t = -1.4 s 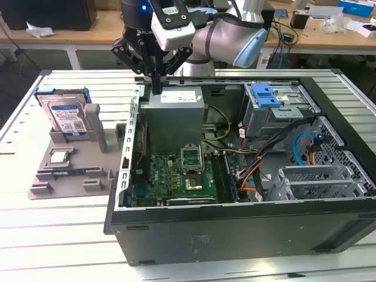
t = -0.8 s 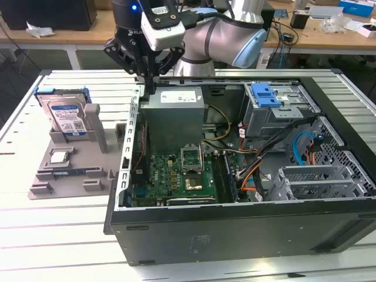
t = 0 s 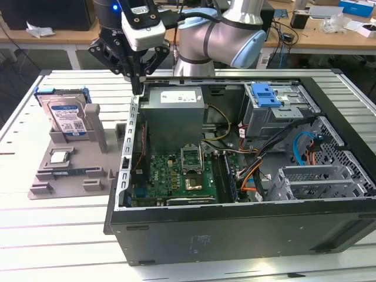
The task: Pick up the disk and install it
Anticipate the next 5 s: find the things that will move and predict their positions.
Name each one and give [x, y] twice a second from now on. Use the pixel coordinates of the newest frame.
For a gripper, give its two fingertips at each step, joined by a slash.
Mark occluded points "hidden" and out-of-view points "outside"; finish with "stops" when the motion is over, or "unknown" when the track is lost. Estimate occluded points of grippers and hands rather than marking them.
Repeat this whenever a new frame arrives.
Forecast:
black two-finger gripper: [135, 94]/[140, 94] [128, 94]/[132, 94] [120, 95]/[125, 94] [112, 95]/[117, 94] [105, 95]/[110, 94] [100, 95]/[105, 94] [95, 95]/[100, 94] [90, 95]/[95, 94] [86, 95]/[91, 94] [82, 95]/[87, 94] [78, 95]/[84, 94]

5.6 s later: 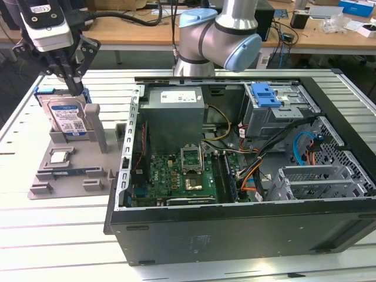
black two-finger gripper: [74, 96]/[79, 94] [70, 96]/[75, 94] [66, 96]/[71, 95] [62, 96]/[68, 95] [58, 96]/[63, 94] [53, 96]/[58, 94] [48, 96]/[54, 94] [44, 96]/[49, 94] [39, 95]/[44, 94] [35, 95]/[40, 93] [34, 92]/[38, 90]

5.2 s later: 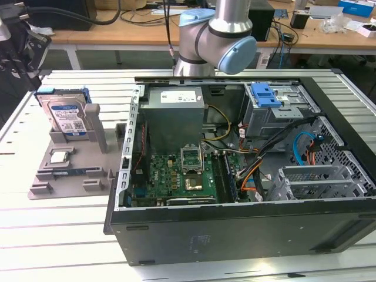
black two-finger gripper: [33, 90]/[38, 89] [31, 88]/[36, 87] [30, 87]/[35, 85] [30, 86]/[35, 84] stops

